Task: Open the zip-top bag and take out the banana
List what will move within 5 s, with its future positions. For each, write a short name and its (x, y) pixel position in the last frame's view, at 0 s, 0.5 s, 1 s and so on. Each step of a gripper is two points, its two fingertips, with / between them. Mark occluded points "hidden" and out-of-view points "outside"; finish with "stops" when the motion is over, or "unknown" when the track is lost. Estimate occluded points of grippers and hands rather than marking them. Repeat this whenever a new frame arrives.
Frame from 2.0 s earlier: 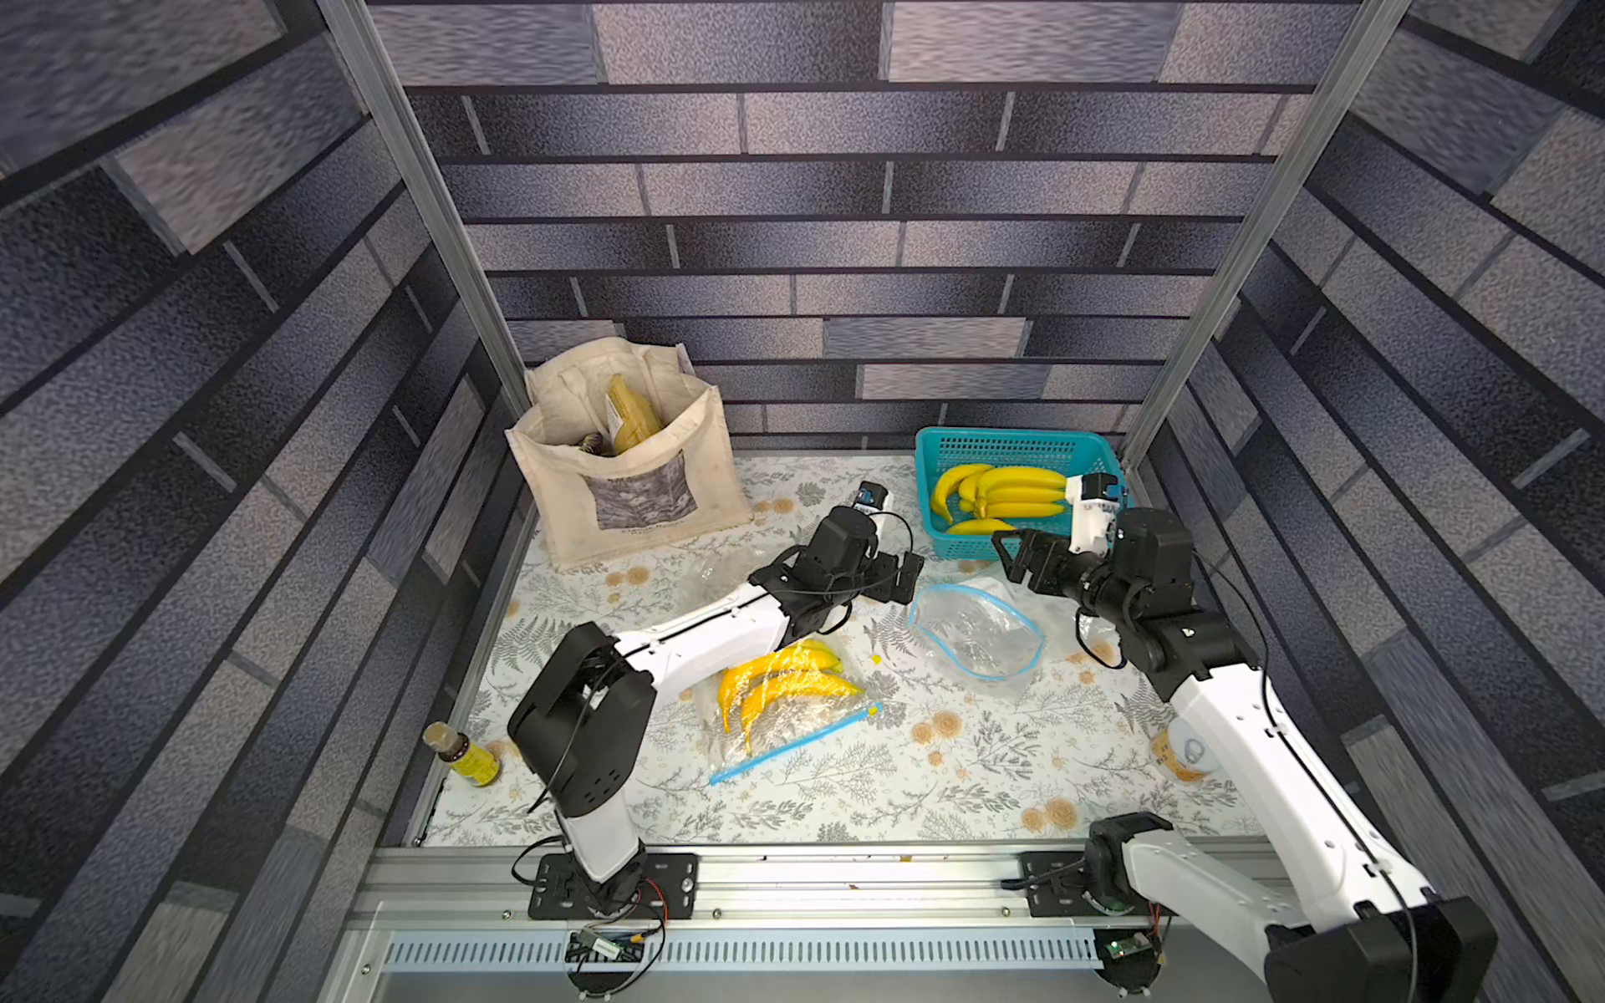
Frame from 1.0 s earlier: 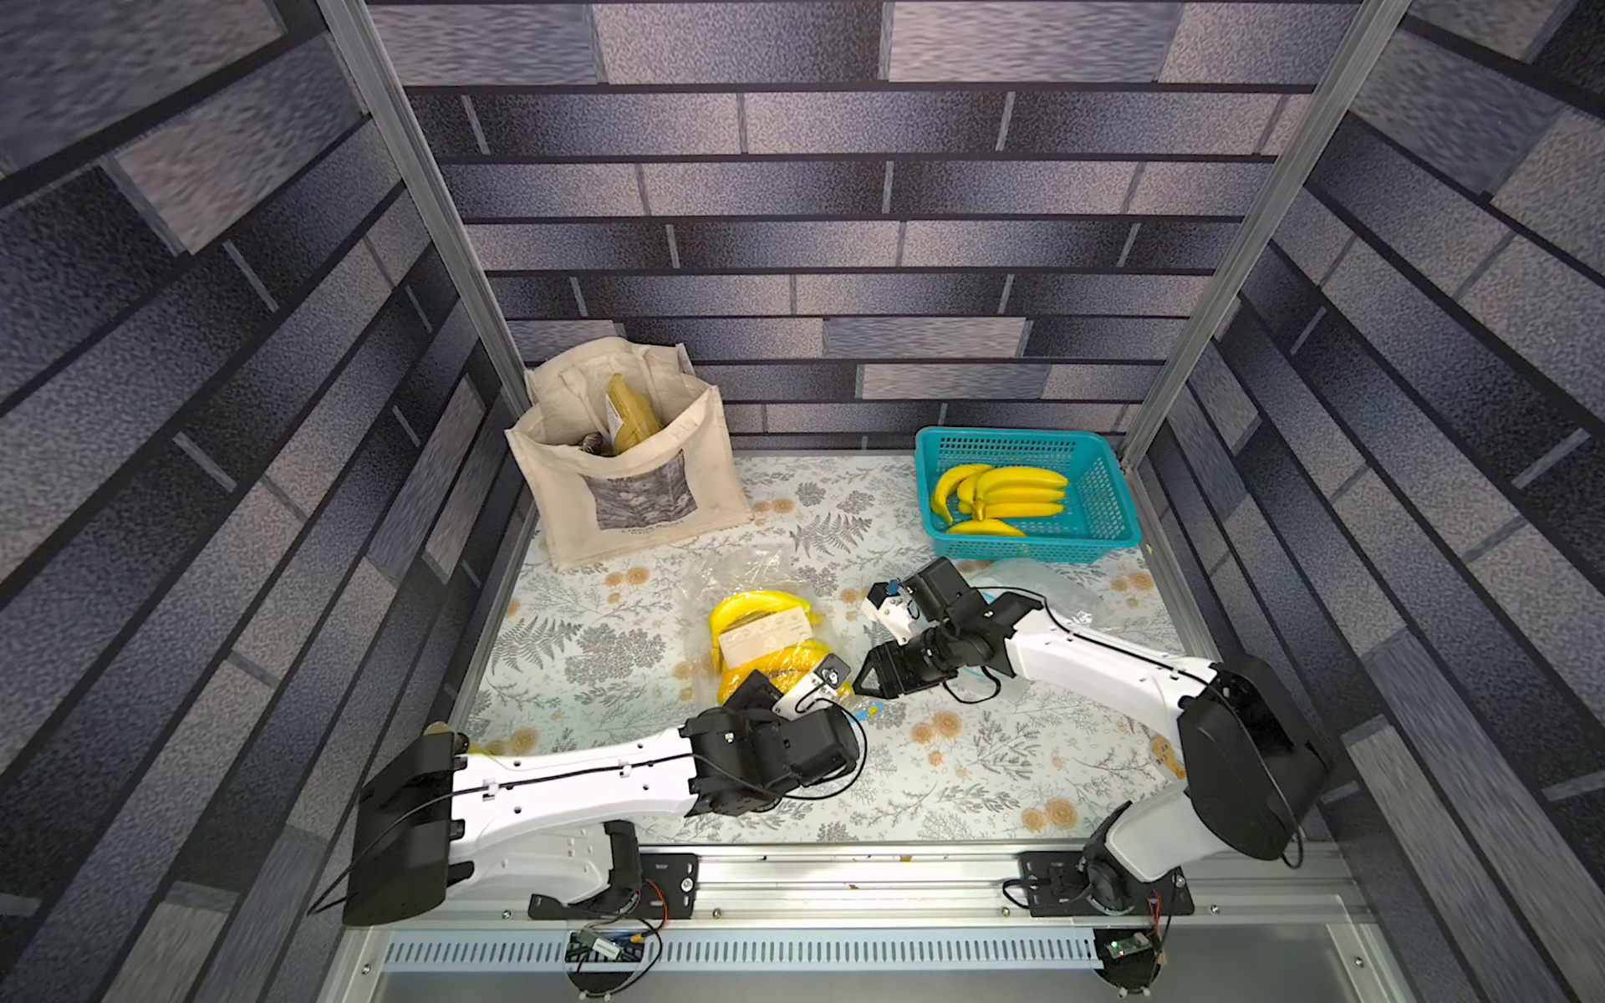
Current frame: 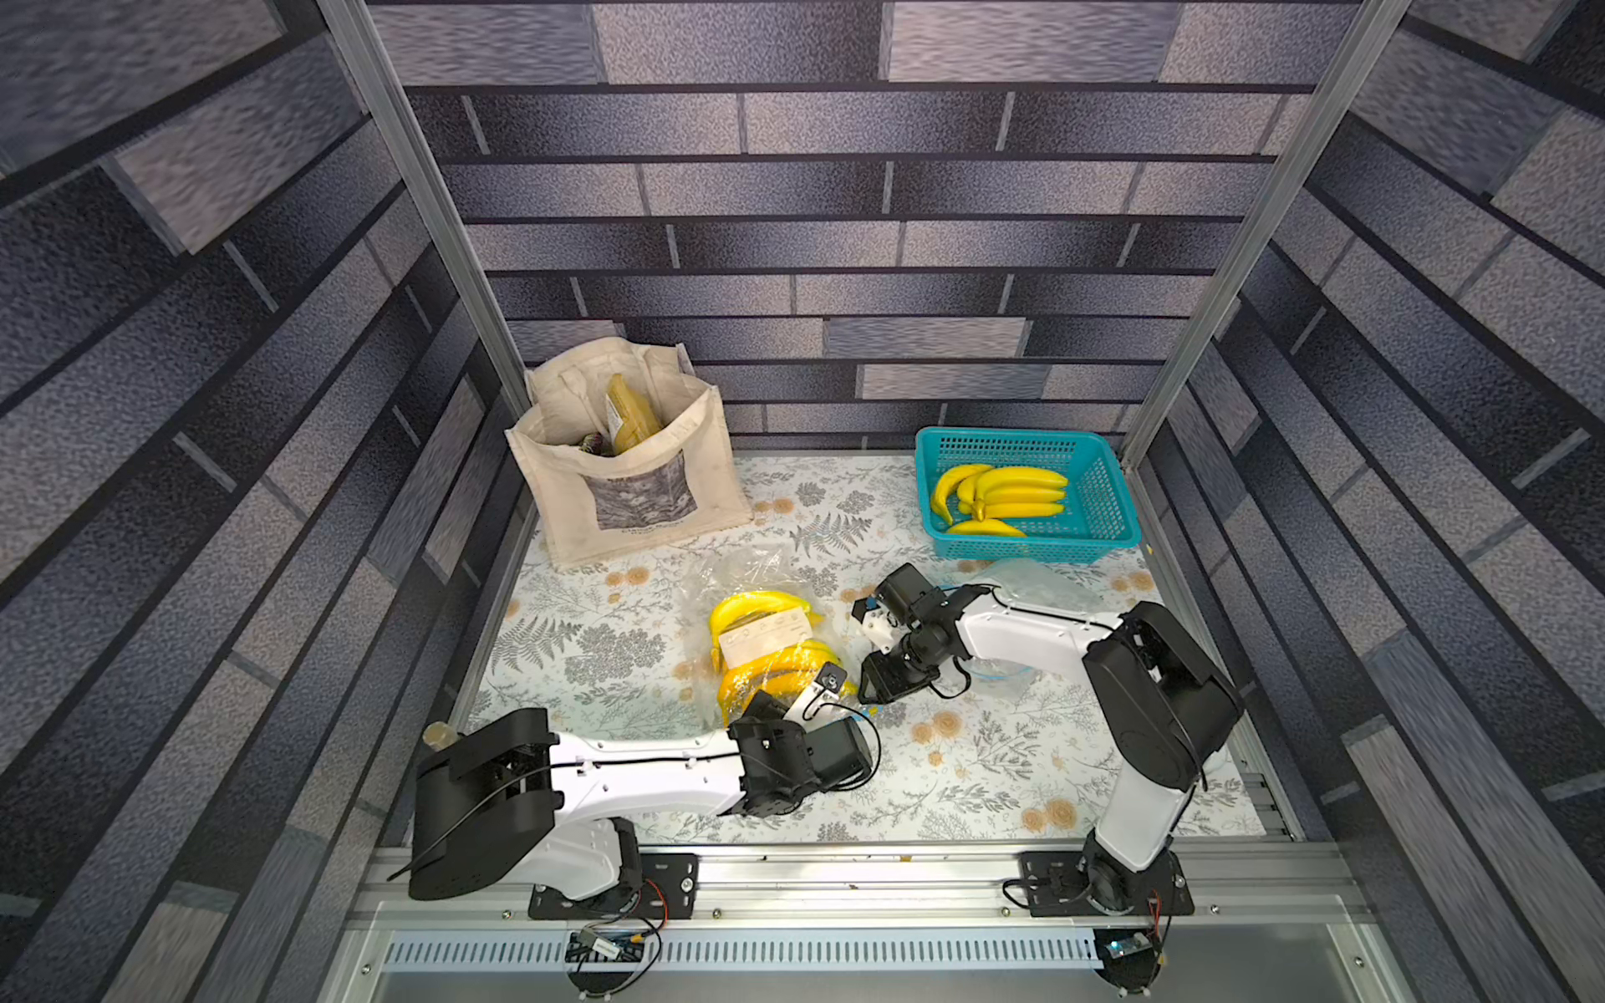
orange-yellow banana: (790, 690) (781, 689) (774, 698) (772, 700) (770, 705) (768, 705) (773, 713) (771, 715) (766, 716) stops
golden yellow banana: (770, 667) (767, 666) (764, 673) (762, 675) (762, 680) (760, 680) (764, 688) stops
robot's left gripper: (769, 703)/(825, 738) (778, 711)/(831, 745) (798, 716)/(848, 760) (797, 714)/(835, 751) (810, 725)/(820, 735) (808, 702)/(812, 705) (789, 693)/(797, 699) (784, 712)/(819, 745) (778, 726)/(816, 761) (763, 753)/(805, 779) (767, 753)/(813, 777)
robot's right gripper: (860, 702)/(877, 694) (863, 711)/(866, 710) (852, 717)/(852, 717) (851, 720)/(851, 720) (849, 717)/(849, 717) (847, 674)/(871, 664) (854, 673)/(869, 648) (877, 735)/(898, 719) (869, 779)/(894, 773) (841, 765)/(864, 761) (842, 768)/(843, 768)

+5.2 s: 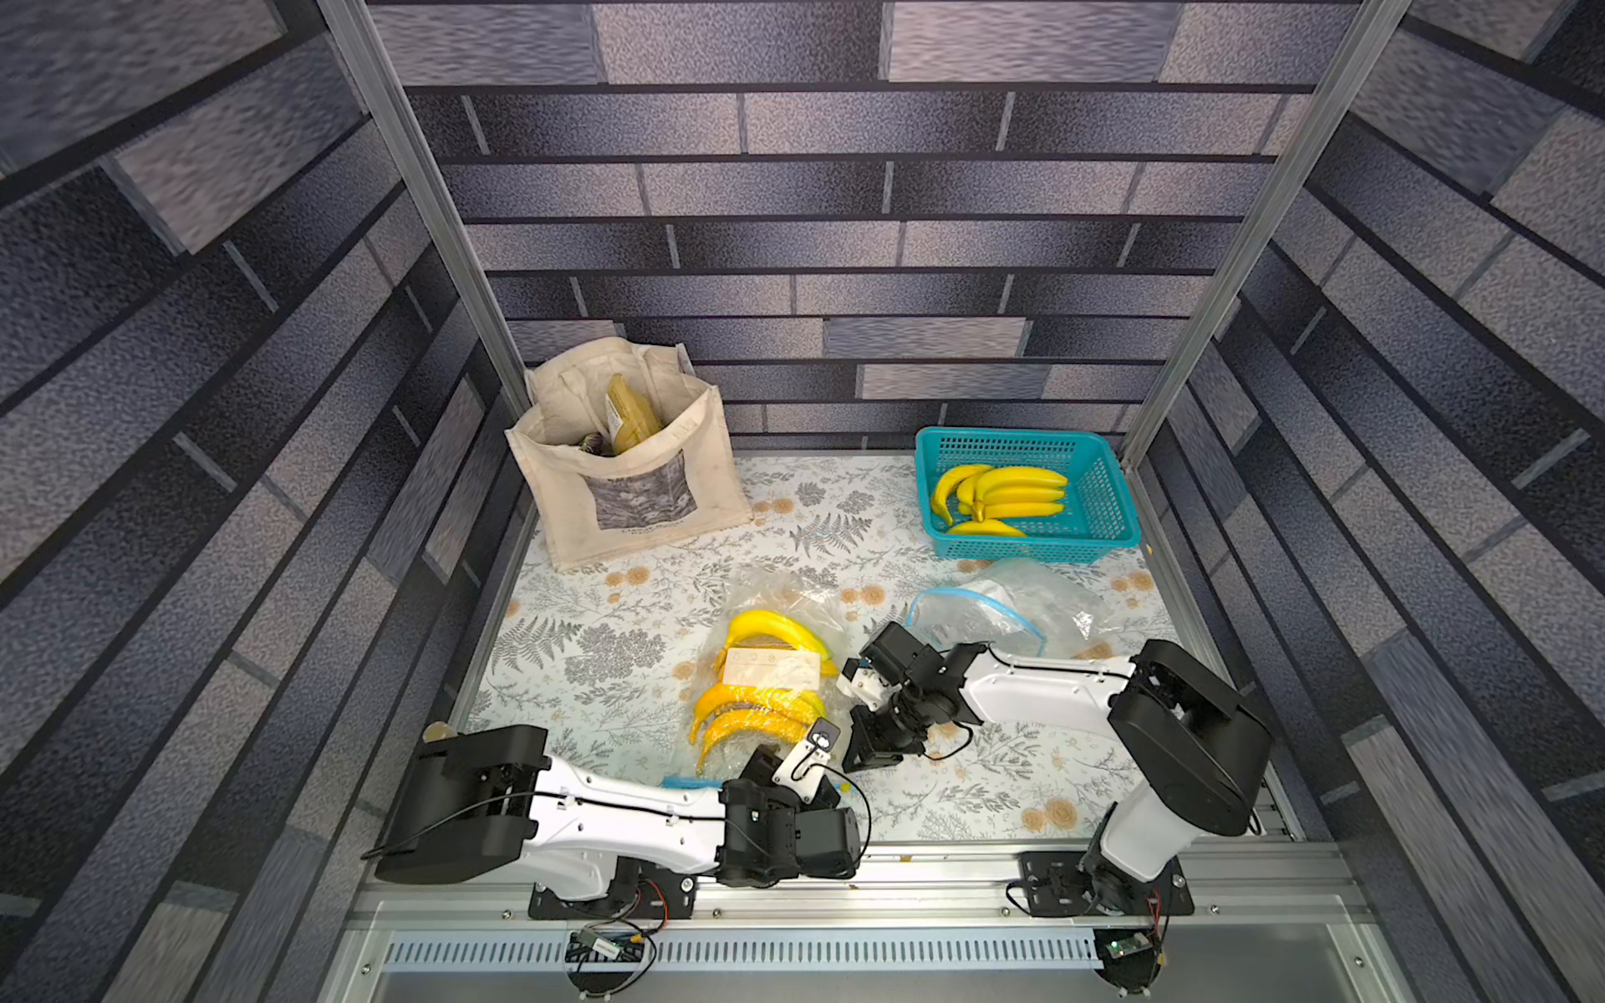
robot's left gripper: (776, 751)/(821, 781) (794, 760)/(831, 805) (804, 751)/(836, 793) (817, 752)/(823, 760) (816, 742)/(816, 743) (810, 721)/(811, 721) (809, 720)/(810, 721) (811, 719)/(811, 719) (809, 720)/(809, 721) (804, 715)/(805, 716) (783, 675)/(801, 691)
robot's right gripper: (844, 770)/(845, 770) (842, 743)/(843, 743) (849, 748)/(849, 748) (852, 750)/(852, 750) (850, 738)/(872, 738) (868, 718)/(885, 678) (836, 700)/(840, 663) (819, 709)/(820, 676) (813, 697)/(813, 689) (816, 702)/(816, 701) (810, 689)/(810, 688)

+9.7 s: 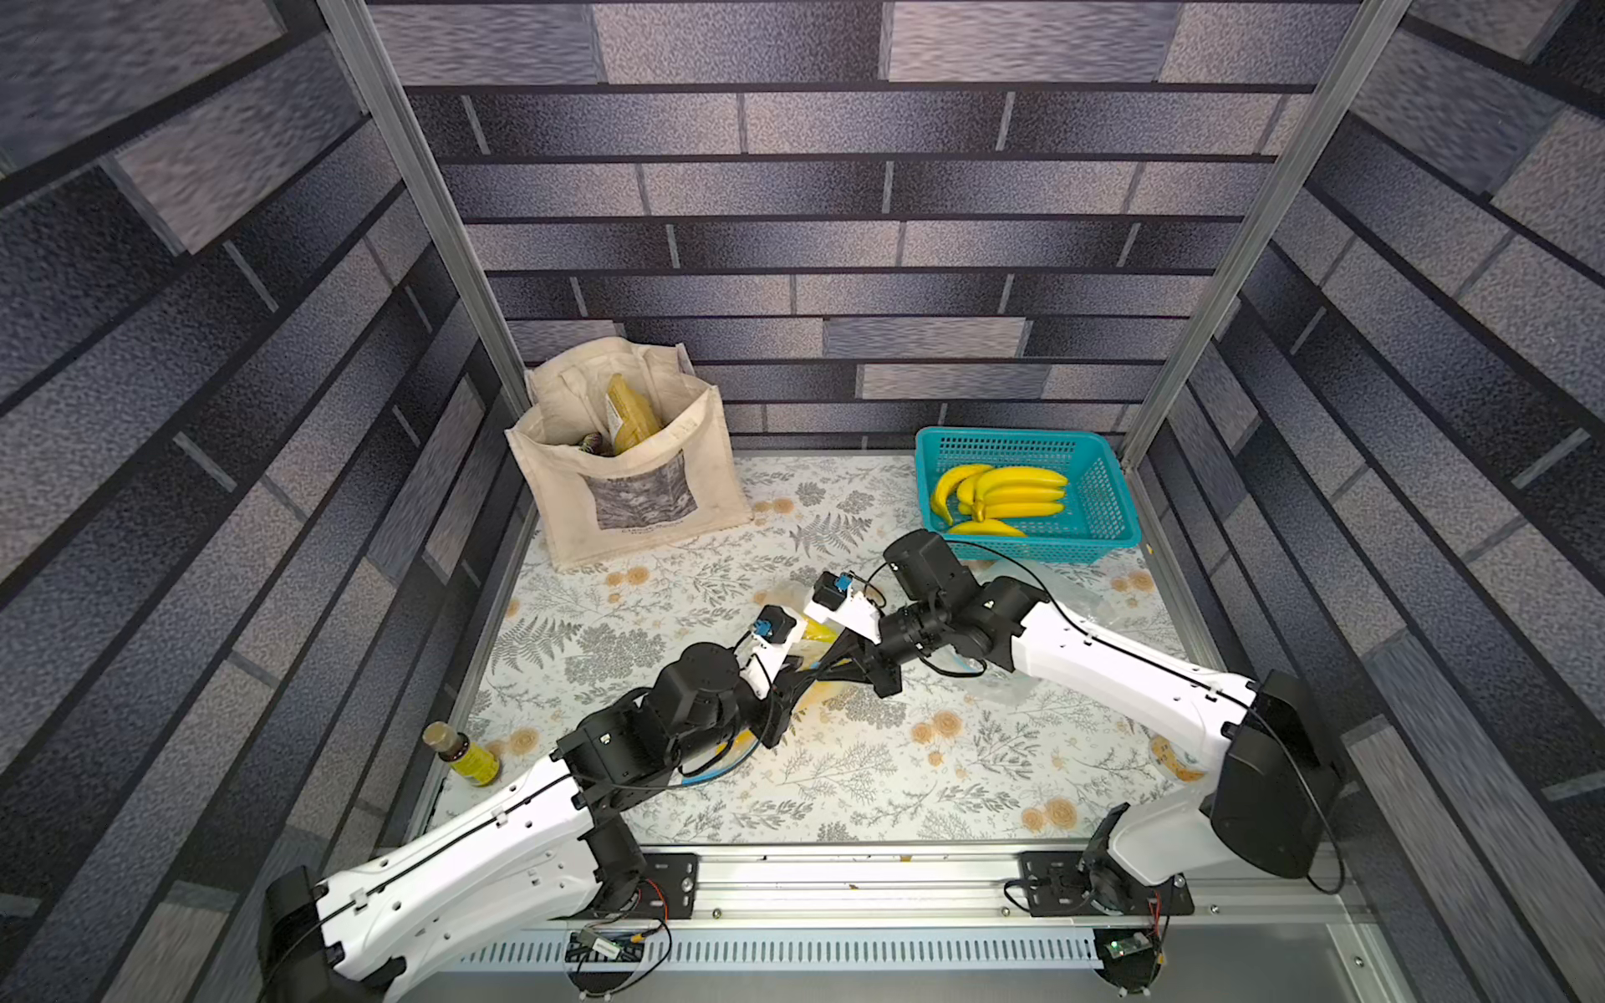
clear zip-top bag with white label: (782, 675) (782, 675) (782, 675) (785, 668) (798, 654) (815, 642) (829, 637) stops
orange-yellow banana: (775, 712) (775, 712) (775, 712) (779, 704) (800, 682) (821, 664) (835, 658) stops
yellow banana: (800, 624) (800, 624) (800, 624) (800, 618) (798, 612) (801, 606) (807, 601) (813, 598) stops
golden yellow banana: (770, 690) (770, 690) (770, 690) (774, 683) (785, 667) (796, 654) (807, 649) (818, 647) (828, 642) stops
robot's left gripper: (803, 663)/(817, 675) (808, 666)/(815, 672) (809, 666)/(814, 670) (807, 663)/(811, 667) (783, 689)/(788, 693) (770, 708)/(775, 712) (765, 719)/(770, 722) (753, 709)/(783, 729) (798, 651)/(839, 676) (811, 665)/(843, 688) (810, 677)/(837, 696)
robot's right gripper: (817, 674)/(817, 674) (817, 674)/(817, 674) (817, 669)/(817, 669) (820, 659)/(820, 658) (842, 630)/(842, 629) (871, 606)/(871, 605) (891, 588)/(891, 588) stops

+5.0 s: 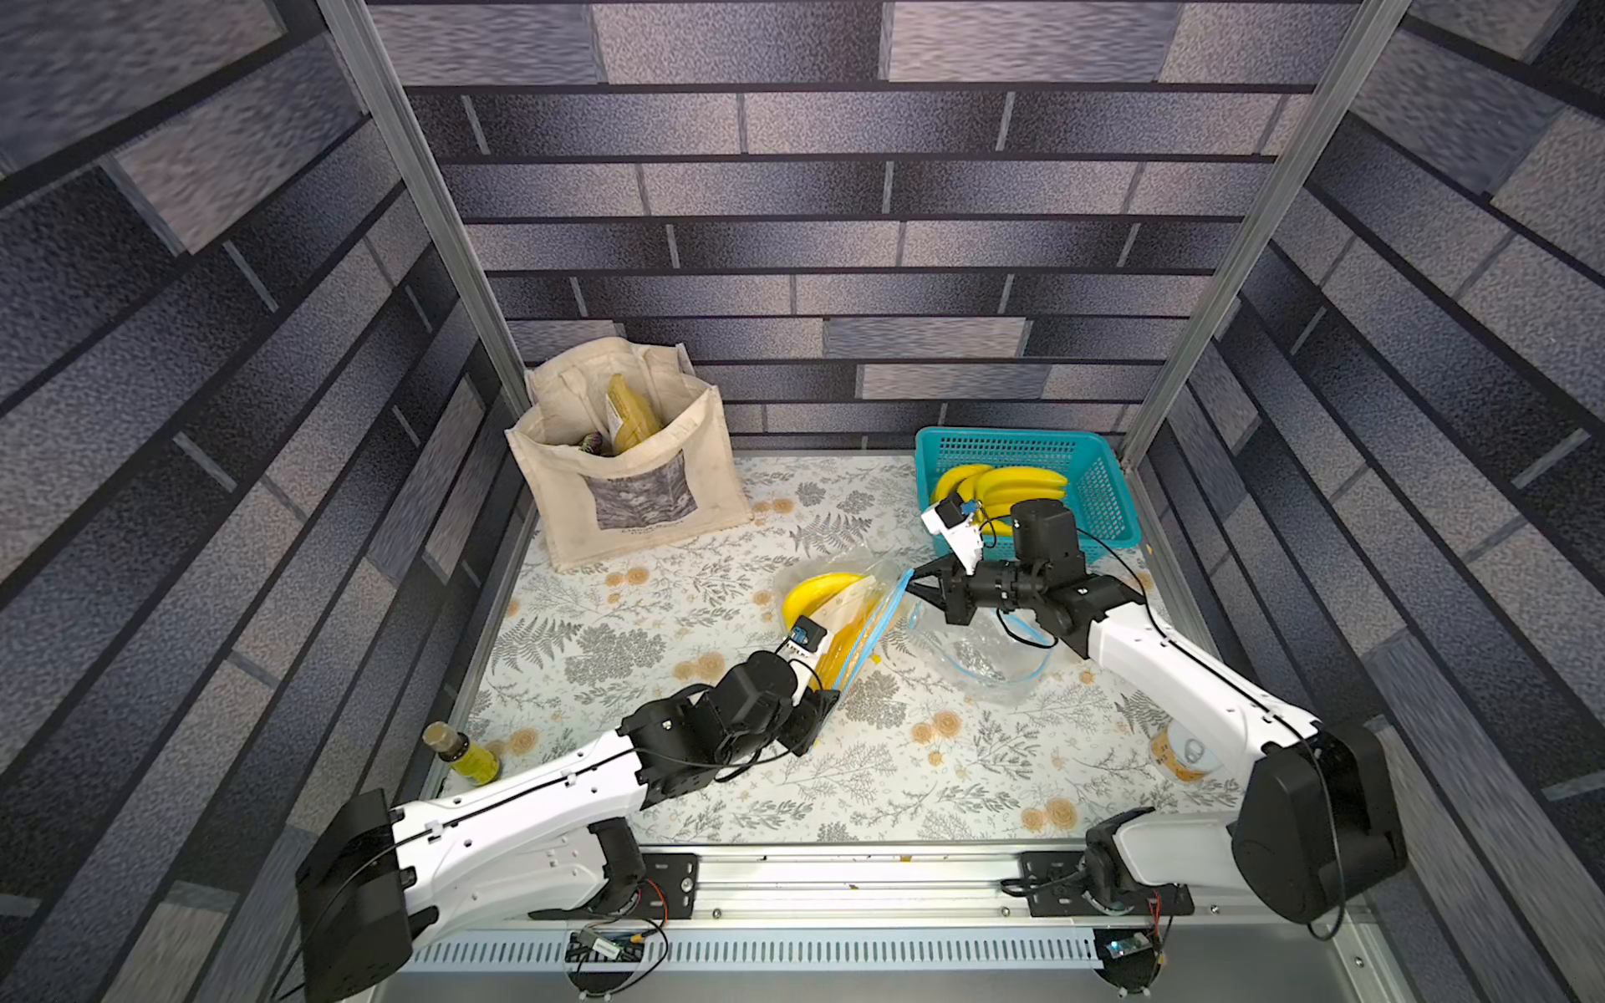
robot's left gripper: (810, 677)/(837, 696) (815, 689)/(828, 697) (814, 691)/(815, 691) (818, 682)/(819, 683) (835, 676)/(836, 676) (841, 684)/(842, 684) (838, 688)/(839, 688) (833, 690)/(835, 690) (819, 689)/(820, 689) (801, 679)/(802, 680) (786, 667)/(787, 667)
robot's right gripper: (899, 581)/(899, 581) (901, 579)/(901, 579) (911, 596)/(920, 589) (927, 647)/(944, 632) (875, 715)/(890, 700) (849, 700)/(866, 686) (834, 715)/(853, 700) (827, 720)/(839, 711) (829, 713)/(830, 711) (832, 731)/(832, 730) (838, 715)/(839, 714)

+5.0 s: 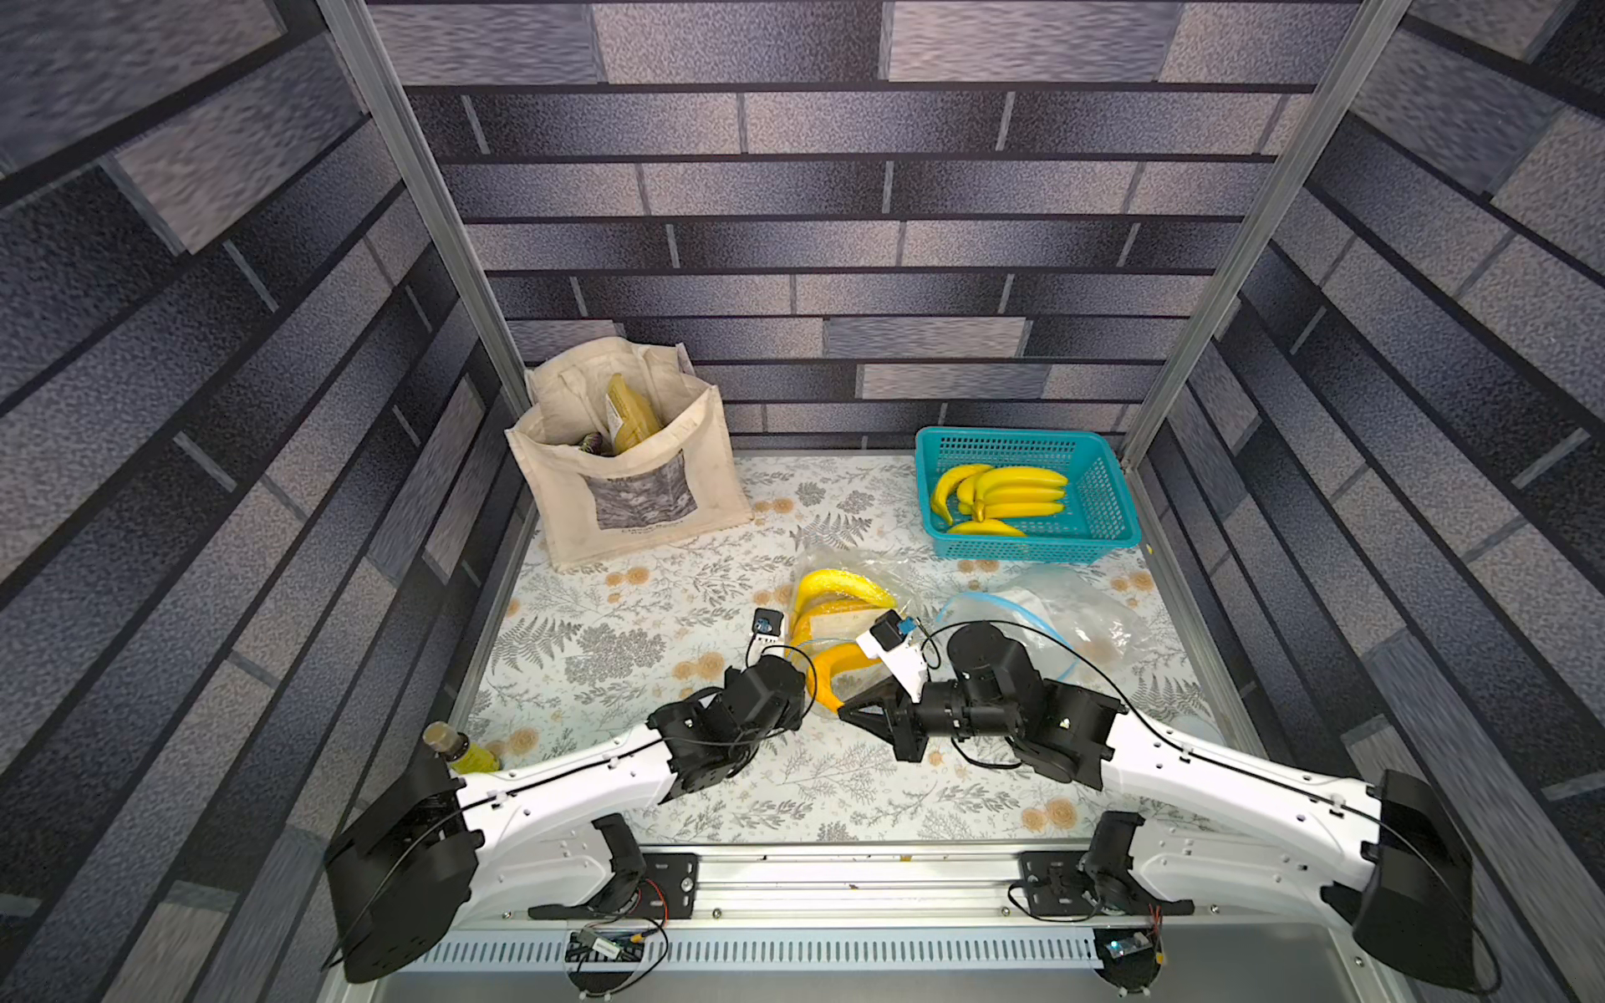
orange-yellow banana: (838, 664) (850, 626) (886, 520) (956, 469) stops
robot's left gripper: (786, 667)/(787, 667) (787, 662)/(788, 662) (793, 663)/(794, 663) (794, 659)/(795, 659) (794, 659)/(795, 659) (799, 655)/(800, 655) (811, 656)/(811, 656) (816, 654)/(817, 654) (808, 662)/(809, 662) (794, 672)/(795, 672) (786, 689)/(787, 689)
robot's right gripper: (838, 715)/(839, 714) (861, 696)/(861, 695) (896, 552)/(897, 551) (951, 466)/(952, 466) (944, 486)/(967, 483) (911, 589)/(938, 573) (846, 677)/(867, 659) (830, 660)/(853, 645) (798, 673)/(829, 660) (779, 685)/(813, 677) (773, 676)/(802, 671)

